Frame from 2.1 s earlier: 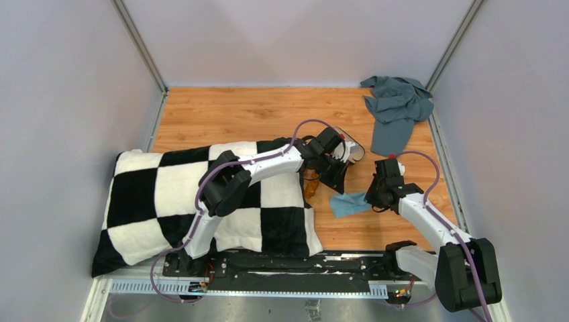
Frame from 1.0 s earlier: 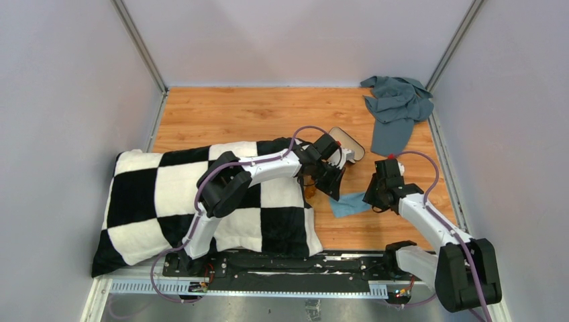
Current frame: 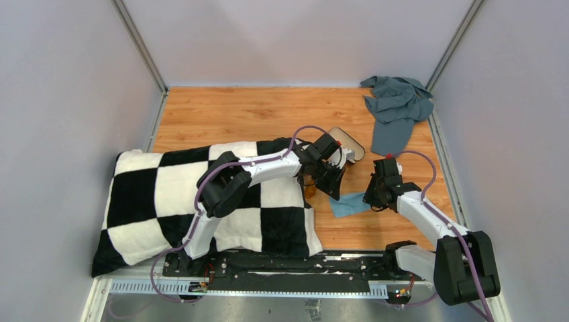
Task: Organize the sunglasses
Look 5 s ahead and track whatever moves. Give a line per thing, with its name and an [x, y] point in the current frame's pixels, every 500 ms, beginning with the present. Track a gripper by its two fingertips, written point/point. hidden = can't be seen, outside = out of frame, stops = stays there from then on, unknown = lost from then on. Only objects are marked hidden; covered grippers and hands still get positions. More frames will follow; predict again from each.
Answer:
robot's right gripper: [365, 200]/[367, 200] [365, 200]/[366, 201] [367, 198]/[367, 198] [369, 199]/[369, 199] [370, 204]/[370, 204] [370, 206]/[370, 206] [370, 206]/[370, 206] [371, 206]/[371, 206] [365, 196]/[373, 200] [360, 191]/[360, 191] [364, 184]/[367, 185]

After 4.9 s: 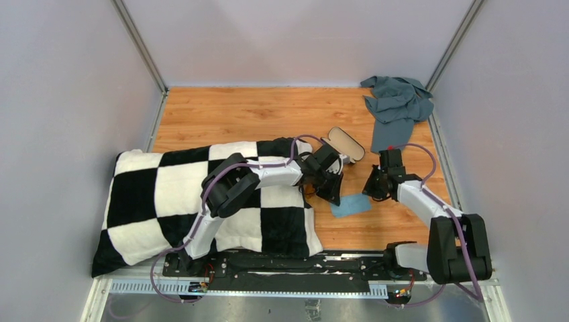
glasses case with beige lining: [345, 146] [345, 146] [343, 145] [346, 150] [351, 156] stops
robot's left gripper: [338, 204]/[339, 204] [335, 170]/[338, 171] [313, 166]/[316, 167] [311, 167]/[315, 167] [313, 168]/[316, 168] [324, 190]/[329, 191] [328, 204]/[334, 204] [326, 207]/[332, 207] [330, 205]/[335, 205] [334, 205]/[336, 205] [334, 204]/[335, 204]
robot's right gripper: [364, 191]/[364, 191] [360, 155]/[367, 158] [337, 140]/[345, 144] [343, 156]/[352, 161] [360, 154]/[370, 159] [363, 178]/[373, 184] [363, 196]/[371, 201] [365, 200]/[369, 201] stops

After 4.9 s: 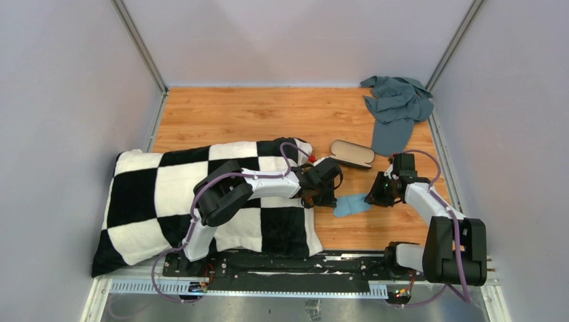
light blue cleaning cloth: [352, 205] [350, 201] [349, 200] [349, 200] [349, 200] [349, 200] [349, 200] [350, 198] [352, 188] [353, 153] [349, 152]
robot's left gripper: [334, 205]/[335, 205] [334, 194]/[334, 194] [324, 193]/[333, 194] [329, 199]/[336, 199] [329, 197]/[337, 198] [330, 196]/[334, 196] [333, 197]/[333, 197] [333, 198]/[334, 198] [336, 187]/[336, 188] [345, 141]/[345, 141] [337, 144]/[337, 144]
robot's right gripper: [365, 200]/[368, 201] [365, 205]/[367, 206] [365, 201]/[371, 205] [366, 201]/[371, 204] [363, 201]/[368, 204] [363, 202]/[368, 204] [363, 203]/[365, 205] [364, 201]/[364, 201] [366, 188]/[366, 188] [363, 161]/[363, 161] [361, 153]/[361, 153]

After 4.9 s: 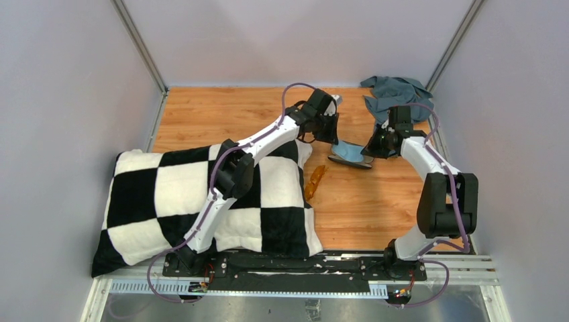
light blue cleaning cloth: [349, 152] [349, 155] [349, 157] [349, 169] [349, 169] [349, 169] [349, 169] [349, 167] stops
robot's left gripper: [337, 143]/[337, 143] [336, 148]/[336, 148] [333, 155]/[333, 155] [332, 168]/[332, 168] [331, 168]/[331, 168] [331, 168]/[331, 168] [331, 168]/[331, 168] [327, 165]/[333, 167] [327, 159]/[333, 161] [312, 168]/[326, 173] [308, 175]/[326, 183]
robot's right gripper: [361, 152]/[361, 152] [361, 155]/[361, 155] [363, 160]/[363, 160] [363, 174]/[363, 174] [364, 169]/[364, 169] [365, 171]/[365, 171] [365, 171]/[365, 171] [364, 167]/[369, 169] [366, 155]/[376, 159] [361, 159]/[371, 163] [361, 169]/[371, 173]

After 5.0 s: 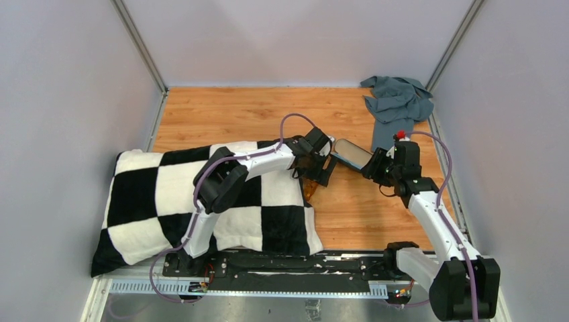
orange sunglasses: [312, 182] [322, 195] [329, 206] [333, 211] [333, 211] [333, 211] [334, 210] [338, 205] [338, 205] [335, 205] [341, 203]
robot's left gripper: [308, 177]/[326, 185] [323, 188]/[339, 196] [338, 204]/[354, 214] [309, 167]/[327, 173] [275, 150]/[294, 151] [277, 153]/[296, 154] [278, 154]/[297, 155] [280, 156]/[298, 157] stops
robot's right gripper: [361, 170]/[371, 174] [363, 173]/[373, 177] [365, 174]/[376, 177] [343, 180]/[354, 179] [320, 205]/[332, 199] [322, 216]/[335, 209] [329, 213]/[336, 208] [342, 200]/[350, 196] [331, 201]/[343, 198] [330, 205]/[337, 203] [336, 203]/[342, 201]

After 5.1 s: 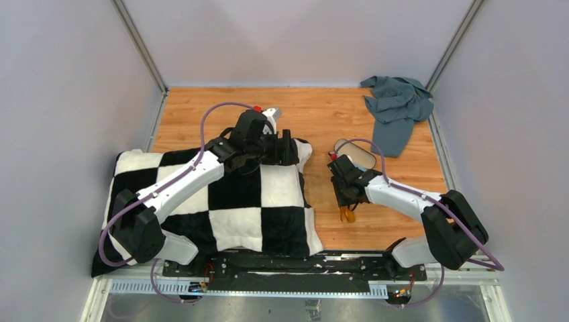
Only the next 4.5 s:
orange sunglasses: [343, 203] [346, 202] [345, 203] [345, 203] [345, 203] [347, 200] [352, 197] [355, 196] [357, 195] [361, 183]
robot's left gripper: [280, 159]/[298, 160] [281, 159]/[299, 160] [281, 160]/[299, 161] [282, 160]/[300, 161] [292, 163]/[309, 165] [310, 155]/[328, 158] [323, 153]/[340, 154] [324, 157]/[336, 155] [329, 158]/[338, 155] [333, 158]/[336, 157]
robot's right gripper: [341, 202]/[347, 201] [340, 202]/[351, 198] [331, 197]/[346, 192] [336, 198]/[350, 197] [337, 201]/[346, 200] [342, 198]/[348, 198] [347, 196]/[352, 195] [350, 193]/[356, 192] [353, 193]/[358, 193] [357, 182]/[362, 182]

